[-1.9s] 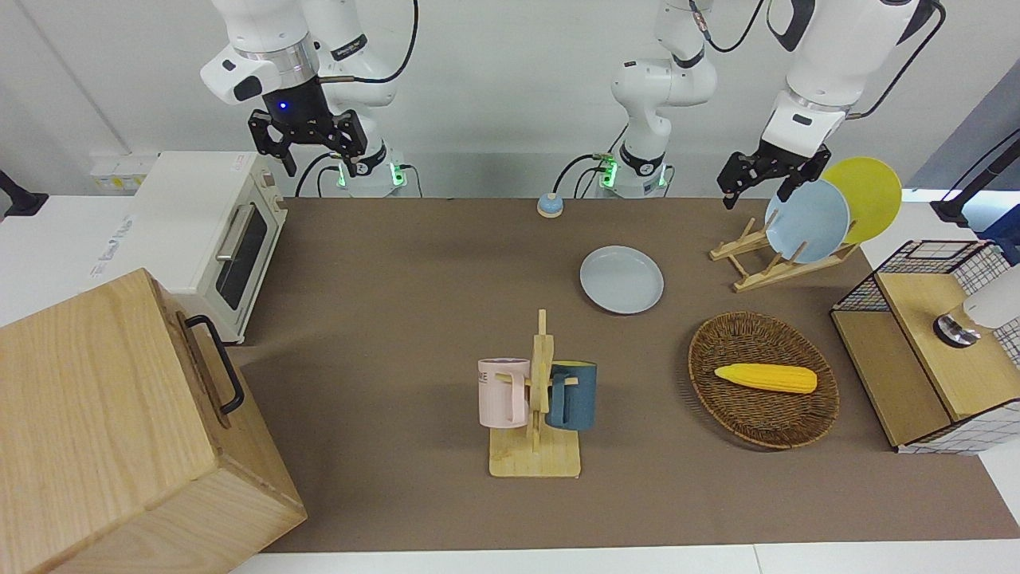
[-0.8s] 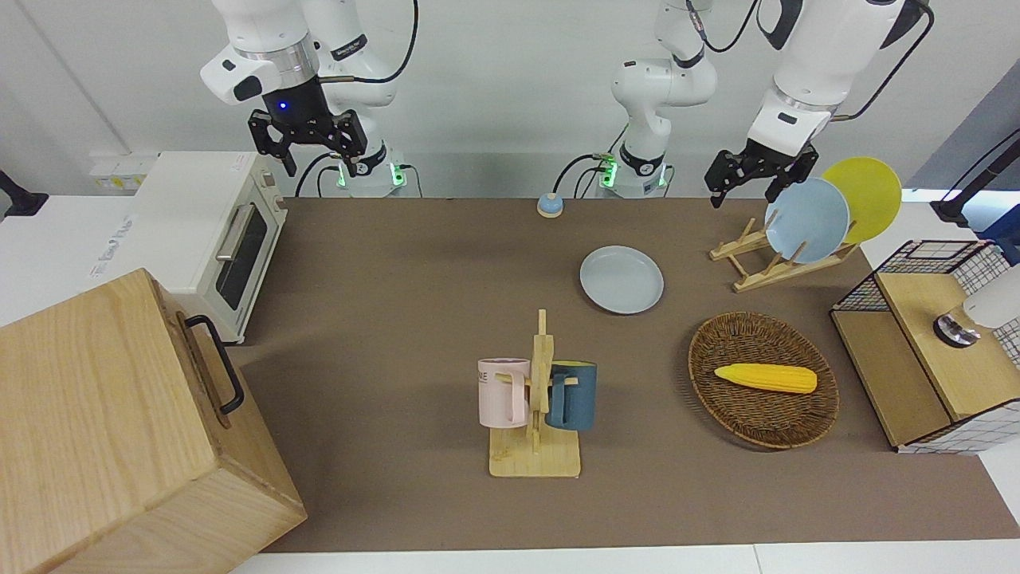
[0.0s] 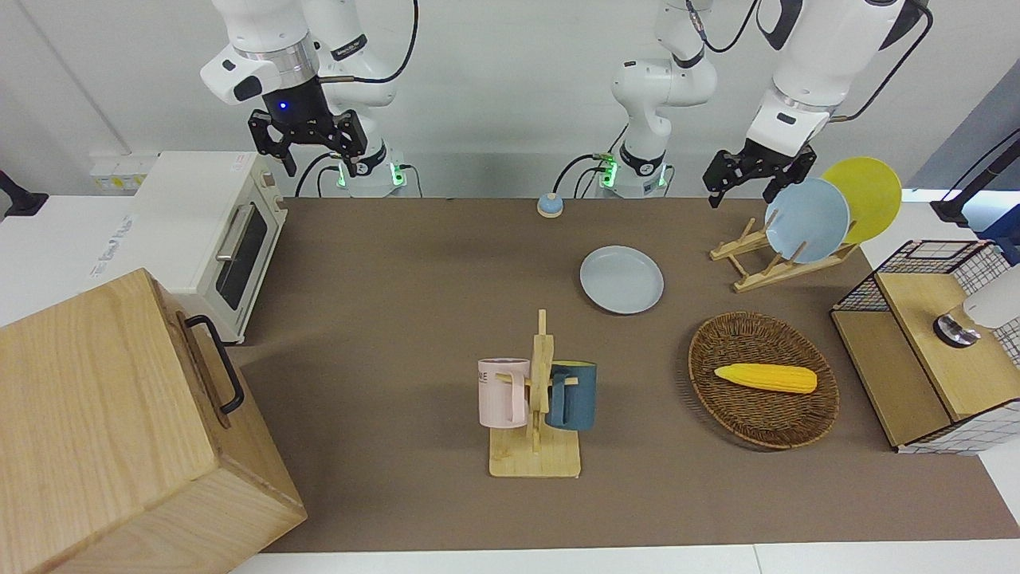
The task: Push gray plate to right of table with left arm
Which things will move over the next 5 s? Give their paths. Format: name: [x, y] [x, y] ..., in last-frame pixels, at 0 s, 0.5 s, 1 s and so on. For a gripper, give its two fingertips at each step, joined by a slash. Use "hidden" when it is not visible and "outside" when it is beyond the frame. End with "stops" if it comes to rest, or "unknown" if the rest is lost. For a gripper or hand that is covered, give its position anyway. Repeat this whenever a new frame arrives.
gray plate: [622, 279] [622, 279] [622, 279] [622, 279] [622, 279] [622, 279] [622, 279] [622, 279] [621, 279] [618, 279] [591, 279]
robot's left gripper: [715, 204]/[764, 199] [713, 204]/[763, 199] [696, 217]/[741, 213] [679, 243]/[720, 239] [672, 260]/[708, 254] [661, 268]/[694, 261] [652, 271]/[683, 265] [646, 272]/[669, 268] [653, 272]/[656, 271] [651, 271]/[652, 271] [625, 269]/[626, 269]

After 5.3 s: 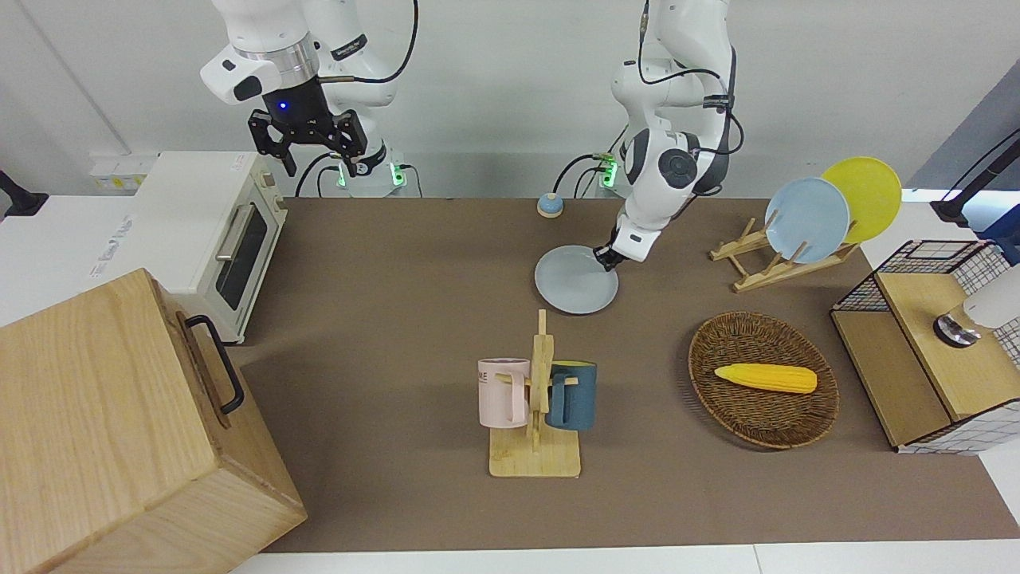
gray plate: [577, 279] [543, 277] [512, 274] [493, 271] [474, 273] [462, 274] stops
robot's left gripper: [609, 268]/[610, 267] [574, 266]/[575, 265] [544, 263]/[545, 262] [526, 261]/[527, 261] [506, 263]/[507, 263] [496, 264]/[498, 264] [486, 267]/[501, 265] [482, 262]/[514, 255] [509, 245]/[542, 235] [563, 243]/[600, 232] [625, 248]/[664, 240]

